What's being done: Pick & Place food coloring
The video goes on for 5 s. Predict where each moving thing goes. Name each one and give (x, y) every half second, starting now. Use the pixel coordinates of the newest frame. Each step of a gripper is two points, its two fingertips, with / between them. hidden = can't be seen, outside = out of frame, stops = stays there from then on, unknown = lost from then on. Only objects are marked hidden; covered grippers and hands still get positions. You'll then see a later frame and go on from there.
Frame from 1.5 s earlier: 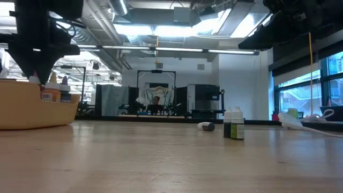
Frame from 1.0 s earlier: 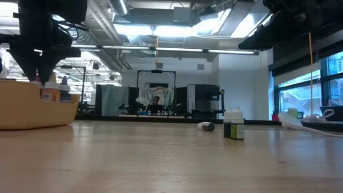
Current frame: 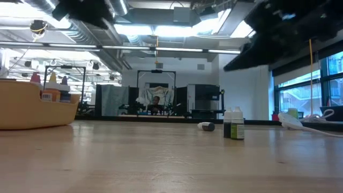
small dropper bottle with purple label: (206, 127) (206, 127) (206, 127) (204, 125) (201, 122) (173, 83) (166, 48) (162, 36) stops
robot's left gripper: (107, 30)/(113, 26) (121, 30)/(127, 26) (122, 34)/(128, 30) (122, 36)/(128, 32) (122, 36)/(127, 33) (127, 45)/(134, 39) (150, 44)/(158, 37) (155, 39)/(163, 33) (163, 33)/(167, 28) (163, 33)/(165, 31) (162, 33)/(164, 31)
robot's right gripper: (228, 68)/(224, 69) (205, 96)/(206, 97) (205, 118)/(207, 117) (205, 130)/(207, 128) (204, 128)/(205, 127) (171, 79)/(170, 78) (164, 46)/(164, 44) (166, 39)/(166, 37) (166, 37)/(166, 36) (166, 39)/(166, 37) (167, 40)/(166, 38)

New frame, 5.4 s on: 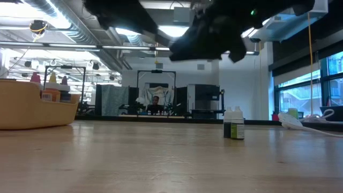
small dropper bottle with purple label: (159, 39) (109, 55) (58, 72) hidden hidden hidden hidden hidden hidden hidden hidden
small dropper bottle with green label: (237, 124) (237, 124) (237, 124) (237, 124) (237, 124) (237, 124) (237, 124) (237, 124) (237, 124) (233, 108) hidden
robot's left gripper: (156, 33)/(158, 31) (93, 54)/(94, 52) (38, 75)/(39, 75) (18, 95)/(20, 96) (16, 105)/(18, 106) (16, 104)/(19, 106) (18, 104)/(21, 106) (18, 104)/(21, 106) (17, 104)/(20, 106) (14, 98)/(18, 98) (98, 45)/(99, 37)
robot's right gripper: (173, 57)/(172, 48) (198, 91)/(194, 80) (199, 92)/(195, 82) (201, 93)/(195, 82) (208, 93)/(199, 83) (273, 46)/(239, 59) (260, 85)/(230, 87) (249, 114)/(230, 109) (242, 125)/(230, 120) (237, 119)/(232, 117) (205, 9)/(202, 11)

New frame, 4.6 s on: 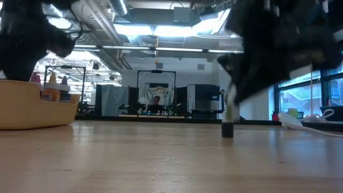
small dropper bottle with green label: (232, 104) hidden hidden hidden hidden hidden (90, 47) (26, 74) hidden hidden hidden
robot's left gripper: (16, 94)/(20, 93) (113, 30)/(113, 21) (169, 4)/outside outside outside outside (96, 48)/(96, 43) (17, 73)/(20, 73) (13, 83)/(16, 83) (11, 95)/(14, 96) (12, 98)/(12, 101)
robot's right gripper: (235, 103)/(230, 102) outside outside outside outside (192, 4)/(185, 8) (210, 62)/(202, 59) (210, 62)/(203, 60) (212, 64)/(205, 62) stops

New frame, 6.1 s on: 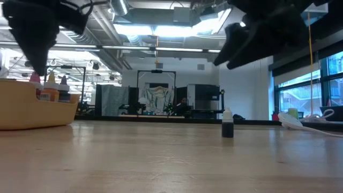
small dark dropper bottle with white cap: (228, 123) (228, 123) (228, 123) (218, 91) (202, 36) (192, 3) hidden hidden hidden hidden hidden
robot's left gripper: (41, 76)/(39, 76) (125, 53)/(125, 44) (146, 45)/(143, 34) (145, 45)/(143, 34) (146, 44)/(143, 33) (159, 26)/(159, 16) (162, 0)/outside outside outside outside (154, 2)/outside
robot's right gripper: (228, 67)/(216, 64) (237, 89)/(220, 88) (231, 118)/(220, 114) (226, 118)/(223, 117) (198, 32)/(196, 33) outside outside outside outside outside (173, 38)/(172, 43)

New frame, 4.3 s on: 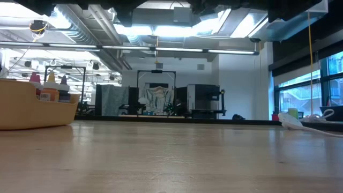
small dark dropper bottle with white cap: hidden hidden (91, 56) (54, 64) hidden hidden hidden hidden hidden hidden hidden
robot's left gripper: outside outside (126, 34)/(125, 29) (36, 67)/(38, 64) outside outside/(2, 98) (4, 103)/(9, 107) (3, 103)/(9, 107) outside (79, 38)/(77, 29) outside
robot's right gripper: outside outside/(163, 8) (196, 80)/(191, 79) (197, 85)/(193, 83) (197, 85)/(193, 84) (198, 86)/(194, 85) (202, 91)/(198, 89) (202, 91)/(198, 89) (203, 92)/(197, 87) (235, 51)/(221, 56) (280, 13)/(257, 29)

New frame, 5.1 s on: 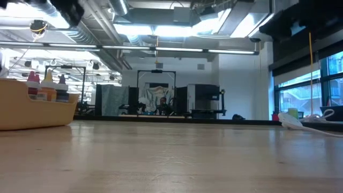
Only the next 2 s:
robot's left gripper: outside (79, 10)/outside (83, 26)/(74, 16) stops
robot's right gripper: (285, 13)/(261, 29) (291, 17)/(270, 33) (298, 18)/(275, 34) (301, 10)/(278, 27) (298, 21)/(276, 34)

